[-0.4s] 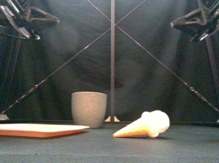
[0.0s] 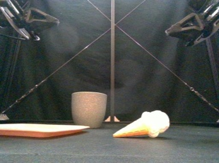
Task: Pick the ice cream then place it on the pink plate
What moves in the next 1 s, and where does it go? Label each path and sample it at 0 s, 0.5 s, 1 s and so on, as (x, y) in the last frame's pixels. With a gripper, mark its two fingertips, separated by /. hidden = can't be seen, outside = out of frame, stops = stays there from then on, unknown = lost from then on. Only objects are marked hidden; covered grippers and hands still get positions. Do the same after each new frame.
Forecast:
left gripper: (59, 22)/(58, 23) (56, 27)/(56, 29) (56, 28)/(55, 30)
right gripper: (166, 32)/(167, 34) (159, 70)/(162, 72) (167, 107)/(146, 110)

